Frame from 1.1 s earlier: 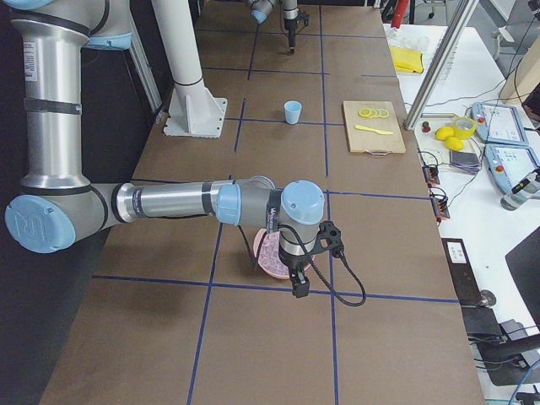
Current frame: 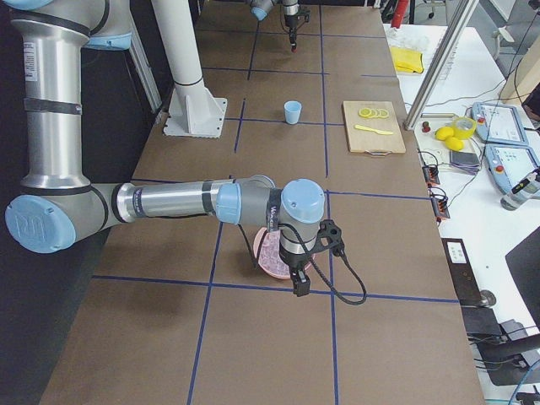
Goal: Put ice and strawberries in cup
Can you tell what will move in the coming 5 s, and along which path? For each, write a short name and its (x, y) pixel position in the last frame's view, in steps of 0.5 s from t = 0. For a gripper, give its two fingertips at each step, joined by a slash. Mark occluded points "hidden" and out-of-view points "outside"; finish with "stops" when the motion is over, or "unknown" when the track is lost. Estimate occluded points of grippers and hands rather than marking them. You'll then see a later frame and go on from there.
red strawberry: (294, 49) (293, 44) (295, 46) (298, 52) (297, 70) (296, 78) hidden hidden hidden hidden hidden
robot's left gripper: (295, 48)/(295, 50) (295, 42)/(294, 44) (298, 40)/(298, 42) (298, 48)/(298, 51) (295, 64)/(295, 67) (297, 81)/(298, 84) (296, 90)/(297, 93) (296, 87)/(297, 95) (296, 82)/(298, 94) (301, 63)/(299, 74) (314, 28)/(309, 38)

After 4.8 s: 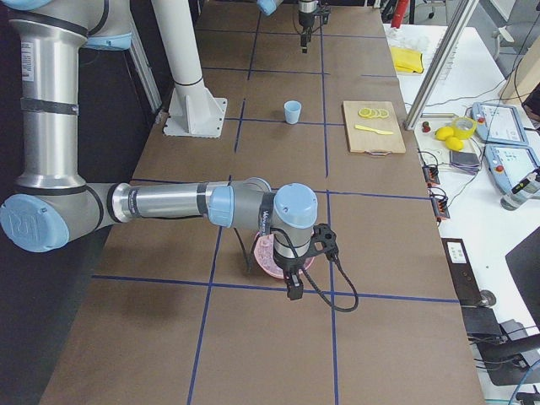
robot's left gripper: (309, 43)/(305, 53) (316, 11)/(311, 19) outside outside outside outside stops

